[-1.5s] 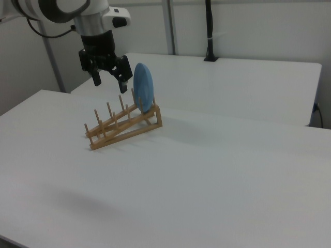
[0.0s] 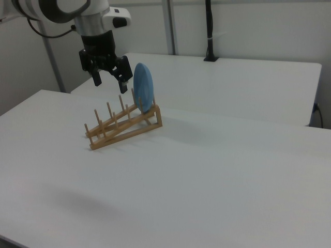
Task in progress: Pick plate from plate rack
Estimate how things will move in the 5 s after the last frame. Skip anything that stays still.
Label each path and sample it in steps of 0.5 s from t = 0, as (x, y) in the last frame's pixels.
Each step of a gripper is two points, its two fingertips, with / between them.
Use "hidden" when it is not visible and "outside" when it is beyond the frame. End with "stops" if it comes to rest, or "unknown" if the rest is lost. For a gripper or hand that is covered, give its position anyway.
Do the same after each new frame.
blue plate: (143, 88) (143, 88) (143, 88) (143, 88) (143, 88) (143, 88) (142, 83) (141, 78) (140, 74) (138, 90) (136, 105)
gripper: (124, 92)/(101, 85) (126, 91)/(100, 87) (148, 87)/(122, 84) (161, 78)/(141, 72) (157, 81)/(140, 74) (156, 84)/(142, 77) (152, 84)/(148, 83) (152, 87)/(151, 87) (152, 78)/(151, 78) (157, 72)/(156, 72) (160, 90)/(159, 90)

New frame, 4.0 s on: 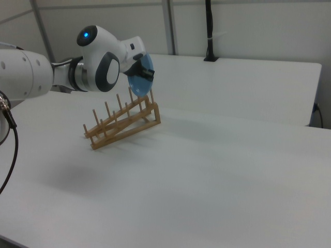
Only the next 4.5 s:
blue plate: (140, 73) (138, 88) (136, 103) (134, 128) (133, 162) (132, 190) stops
gripper: (152, 79)/(151, 79) (156, 72)/(155, 71) (160, 88)/(159, 88) (153, 128)/(152, 128) (154, 173)/(153, 173) (162, 190)/(161, 190) (166, 192)/(160, 190) (179, 176)/(154, 171) (159, 132)/(135, 126) (113, 104)/(92, 96)

